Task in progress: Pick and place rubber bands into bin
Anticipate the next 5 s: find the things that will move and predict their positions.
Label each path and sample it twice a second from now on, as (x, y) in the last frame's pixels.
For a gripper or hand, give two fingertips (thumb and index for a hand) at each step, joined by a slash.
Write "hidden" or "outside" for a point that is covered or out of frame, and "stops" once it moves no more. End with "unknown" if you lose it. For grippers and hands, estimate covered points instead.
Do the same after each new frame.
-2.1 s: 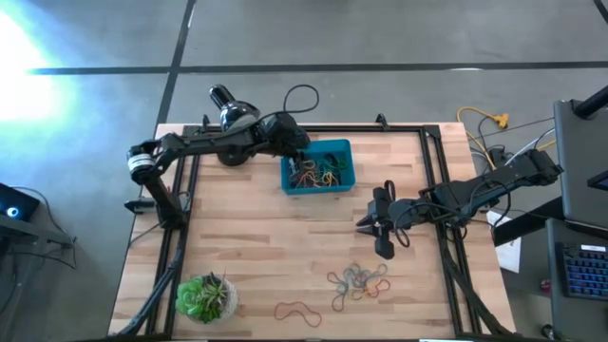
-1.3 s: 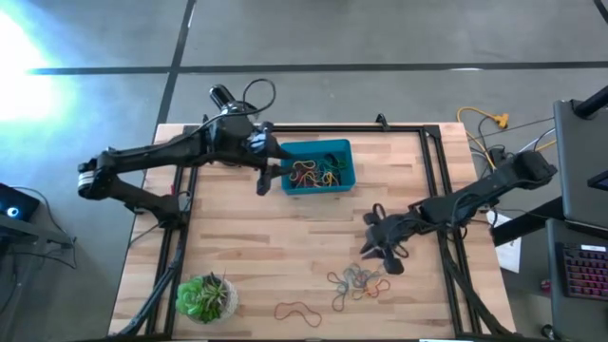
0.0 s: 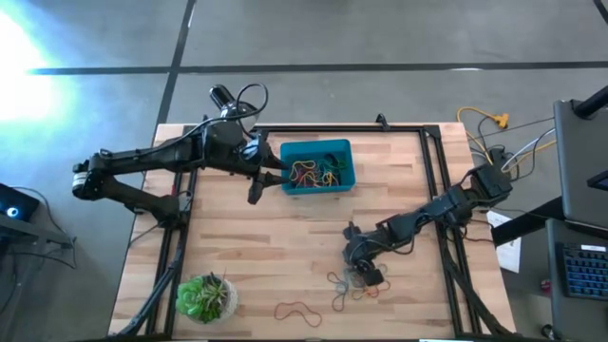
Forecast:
green rubber band: (351, 278) (351, 277) (351, 275) (347, 264) (343, 244) (344, 226) (347, 227) (349, 228) stops
green rubber band: (359, 276) (357, 276) (355, 273) (350, 260) (347, 237) (355, 222) (361, 227) (366, 236) (370, 244) (373, 248) (373, 249)
robot's left gripper: (291, 169)/(291, 179) (291, 170)/(291, 180) (291, 173)/(290, 182) (291, 173)/(291, 183) (294, 172)/(294, 182) (295, 172)/(294, 182) (303, 182)/(303, 191) (305, 185)/(305, 194) stops
robot's right gripper: (349, 271)/(346, 263) (349, 267)/(348, 266) (350, 265)/(350, 265) (347, 246)/(347, 246) (350, 218)/(350, 218) (360, 210)/(360, 210) (374, 232)/(374, 232) (385, 260)/(385, 260) (375, 255)/(374, 247) (365, 235)/(366, 230) (361, 234)/(363, 230)

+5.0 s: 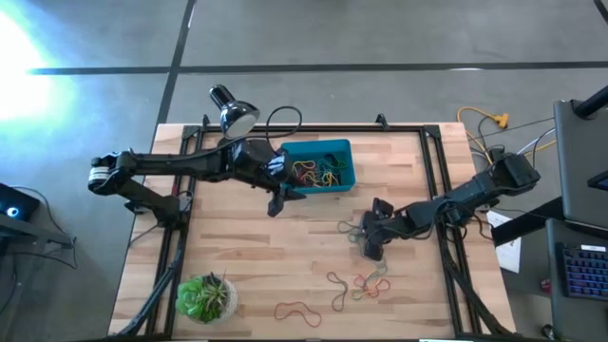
green rubber band: (351, 231) (351, 231) (351, 231) (352, 230) (353, 230) (353, 222) (351, 203) (344, 185) (334, 169) (329, 167) (329, 168)
human hand: outside outside outside outside outside outside outside outside outside (62, 10)/(67, 16) (193, 29)/(197, 35)
robot's left gripper: (306, 186)/(306, 196) (306, 186)/(306, 195) (306, 186)/(306, 195) (306, 186)/(306, 195) (306, 186)/(306, 195) (306, 186)/(306, 195) (308, 185)/(307, 194) (311, 182)/(310, 192) (311, 182)/(311, 192) (307, 202)/(304, 212) (303, 250)/(298, 257)
robot's right gripper: (361, 234)/(363, 230) (358, 227)/(359, 223) (360, 228)/(361, 224) (355, 232)/(357, 227) (356, 230)/(356, 230) (360, 218)/(360, 218) (356, 204)/(356, 204) (347, 165)/(347, 165) (330, 164)/(331, 163) (334, 181)/(335, 173) (362, 208)/(362, 200)

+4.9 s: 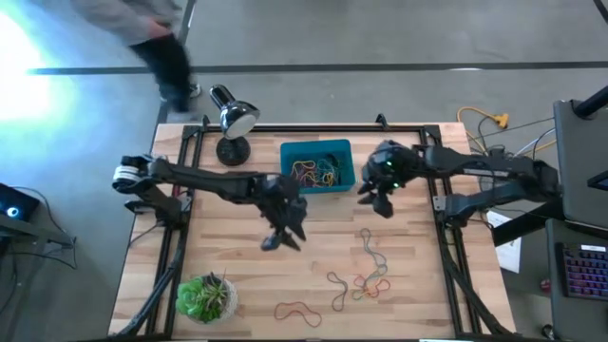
red rubber band: (298, 314) (298, 314) (298, 314) (298, 314) (295, 302) hidden hidden hidden hidden (308, 194) (306, 180)
human hand: (165, 27)/(169, 33) (306, 38)/(311, 42) (391, 48)/(388, 54) outside outside outside outside outside outside outside outside
robot's left gripper: (305, 241)/(301, 249) (304, 276)/(300, 284) (310, 292)/(307, 302) (308, 300)/(304, 310) (304, 293)/(300, 302) (297, 253)/(297, 262) (304, 250)/(303, 259) (311, 252)/(309, 258) (314, 253)/(314, 253) (323, 209)/(323, 209) (309, 155)/(309, 155)
robot's right gripper: (357, 203)/(357, 195) (380, 223)/(378, 216) (388, 225)/(385, 218) (391, 226)/(388, 220) (390, 225)/(388, 220) (390, 225)/(388, 221) (389, 223)/(388, 219) (389, 223)/(387, 220) (389, 223)/(387, 220) (387, 223)/(386, 219) (374, 208)/(374, 205)

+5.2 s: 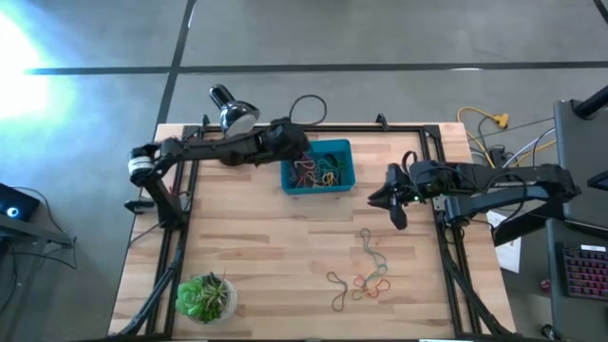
green rubber band: (373, 249) (373, 249) (373, 249) (373, 249) hidden hidden hidden hidden hidden hidden (346, 167)
robot's left gripper: (304, 147)/(304, 147) (304, 146)/(305, 152) (307, 150)/(309, 158) (307, 151)/(310, 159) (309, 156)/(311, 164) stops
robot's right gripper: (368, 203)/(369, 200) (360, 202)/(361, 198) (371, 234)/(371, 230) (373, 253)/(372, 247) (372, 258)/(372, 246) (373, 246)/(375, 234) (372, 239)/(374, 227) (372, 235)/(373, 231) (372, 228)/(372, 228) (365, 211)/(365, 211) (350, 162)/(350, 162)

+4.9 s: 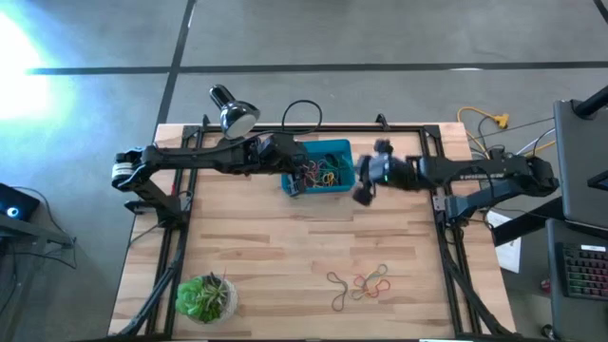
green rubber band: (350, 167) (330, 165) (324, 167) stops
green rubber band: (370, 282) (370, 282) (370, 282) (370, 282) (370, 282) (370, 282) (370, 282) (369, 278) (369, 256) (370, 239) (371, 237)
robot's left gripper: (311, 159)/(313, 167) (311, 163)/(313, 171) (310, 168)/(311, 176) (309, 177)/(310, 185) stops
robot's right gripper: (354, 172)/(354, 172) (336, 153)/(336, 153) (328, 162)/(328, 160) (342, 177)/(344, 169) (368, 214)/(368, 208) (378, 252)/(377, 245) (384, 267)/(383, 260) (376, 254)/(377, 249) (370, 231)/(370, 228) (373, 221)/(374, 218) (372, 241)/(373, 238)

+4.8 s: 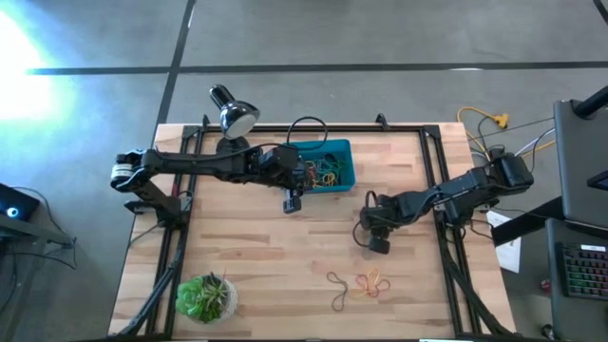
green rubber band: (371, 237) hidden (369, 249) (362, 222) (355, 195) (346, 176) (334, 170) (329, 169) stops
robot's left gripper: (312, 179)/(313, 187) (307, 184)/(307, 192) (307, 184)/(308, 192) (307, 184)/(308, 192) (312, 181)/(313, 189) (314, 181)/(315, 189) (313, 183)/(314, 191) (312, 187)/(313, 194) (314, 203)/(312, 211) stops
robot's right gripper: (374, 234)/(375, 231) (372, 248)/(372, 245) (372, 258)/(372, 254) (372, 254)/(372, 254) (354, 215)/(354, 215) (343, 157)/(343, 157) (335, 154)/(335, 154) (334, 159)/(336, 154) (353, 209)/(354, 204) (360, 255)/(361, 250) (370, 275)/(370, 270)

